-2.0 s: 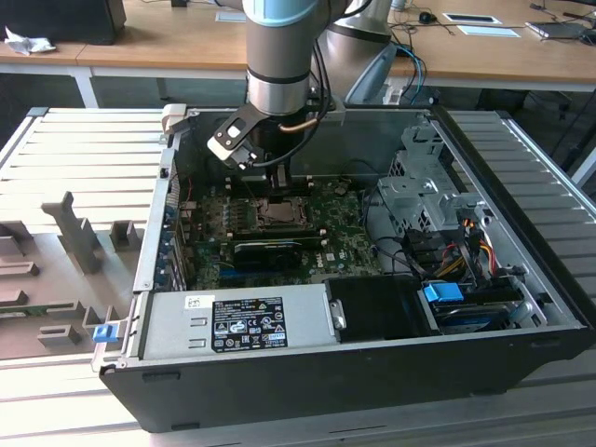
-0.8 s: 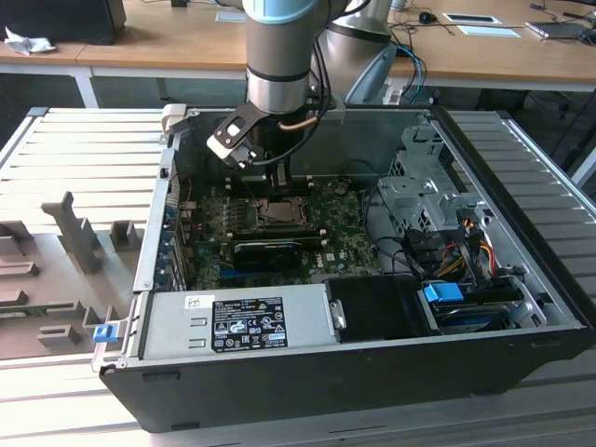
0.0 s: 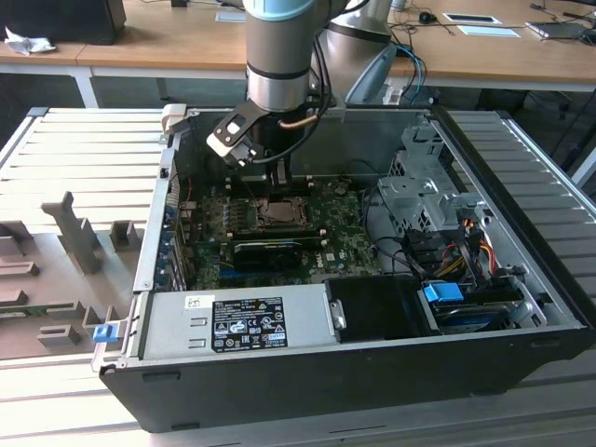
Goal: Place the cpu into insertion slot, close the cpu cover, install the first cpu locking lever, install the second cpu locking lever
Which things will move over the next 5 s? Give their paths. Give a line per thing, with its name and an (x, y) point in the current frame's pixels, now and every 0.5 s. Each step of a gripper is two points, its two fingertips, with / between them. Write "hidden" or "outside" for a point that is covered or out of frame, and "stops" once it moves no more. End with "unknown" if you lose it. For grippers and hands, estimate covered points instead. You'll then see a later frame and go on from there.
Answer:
gripper: (279, 208)/(278, 208) (279, 207)/(279, 207) (279, 207)/(279, 207) (279, 206)/(279, 206) (279, 205)/(279, 204) (279, 204)/(279, 204) (279, 203)/(279, 202) (279, 201)/(279, 201) (279, 197)/(279, 197) (279, 191)/(279, 191) (279, 188)/(279, 187)

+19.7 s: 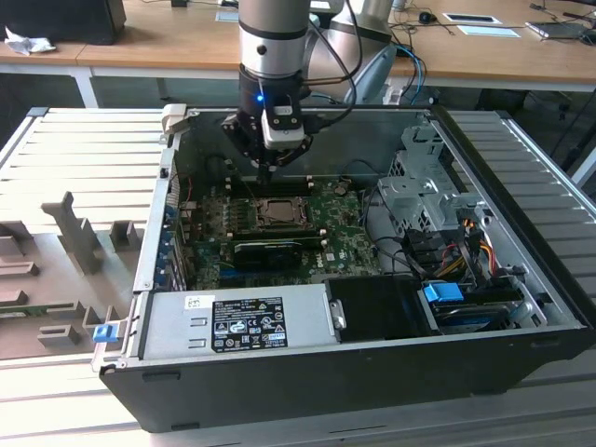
gripper: (268, 190)/(267, 190) (266, 191)/(266, 190) (265, 191)/(265, 191) (265, 191)/(265, 191) (263, 191)/(262, 191) (260, 191)/(259, 191) (256, 194)/(255, 194) (256, 197)/(256, 197) stops

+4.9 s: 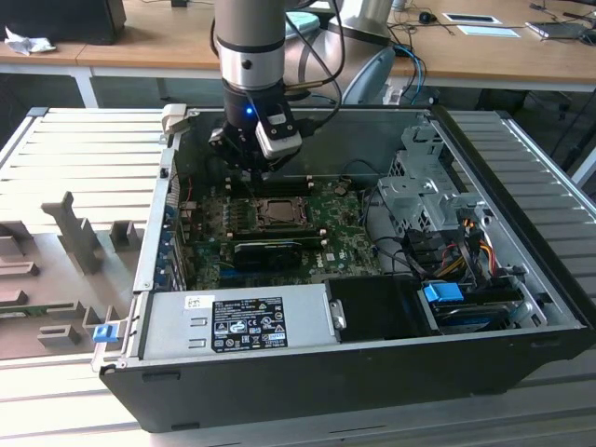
gripper: (260, 198)/(260, 198) (256, 198)/(256, 198) (247, 199)/(247, 199) (238, 199)/(237, 199) (234, 196)/(233, 196) (233, 192)/(232, 192) (231, 192)/(231, 192) (230, 192)/(230, 192) (230, 189)/(230, 189) (231, 187)/(231, 187) (237, 187)/(236, 187)

